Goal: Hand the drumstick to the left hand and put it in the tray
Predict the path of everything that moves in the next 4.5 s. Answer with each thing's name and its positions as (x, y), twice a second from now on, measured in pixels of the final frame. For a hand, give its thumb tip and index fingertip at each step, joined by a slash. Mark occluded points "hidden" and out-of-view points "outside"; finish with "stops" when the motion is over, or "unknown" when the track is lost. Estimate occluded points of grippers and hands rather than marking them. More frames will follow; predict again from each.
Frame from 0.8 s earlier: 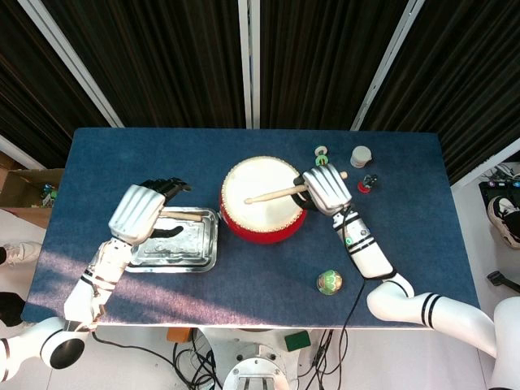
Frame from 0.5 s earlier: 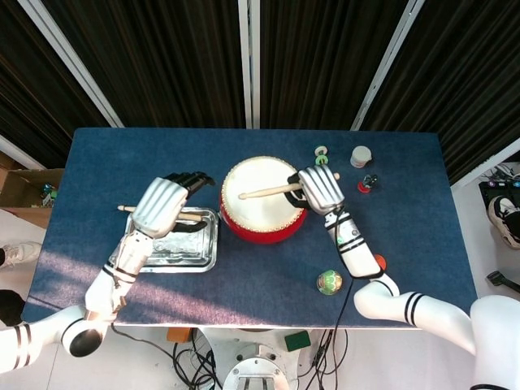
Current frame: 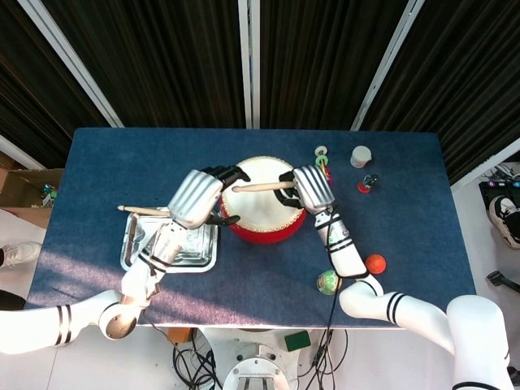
wooden drumstick: (281, 185) (275, 188) (274, 188) (271, 190) (265, 192) (259, 194) (245, 196) (193, 217) (164, 240) (166, 243)
left robot hand: (239, 218)/(249, 180) (253, 206)/(257, 184) (262, 201)/(263, 186) (265, 198)/(262, 192) (264, 199)/(260, 193) (259, 201)/(254, 196) (236, 206)/(230, 201) (180, 229)/(174, 223) (152, 249)/(146, 244) (153, 252)/(151, 243)
right robot hand: (275, 190)/(281, 180) (269, 193)/(274, 183) (269, 193)/(274, 183) (270, 195)/(275, 184) (271, 197)/(275, 182) (276, 201)/(279, 160) (298, 200)/(300, 142) (336, 203)/(346, 141) (363, 209)/(381, 145) (376, 210)/(399, 145)

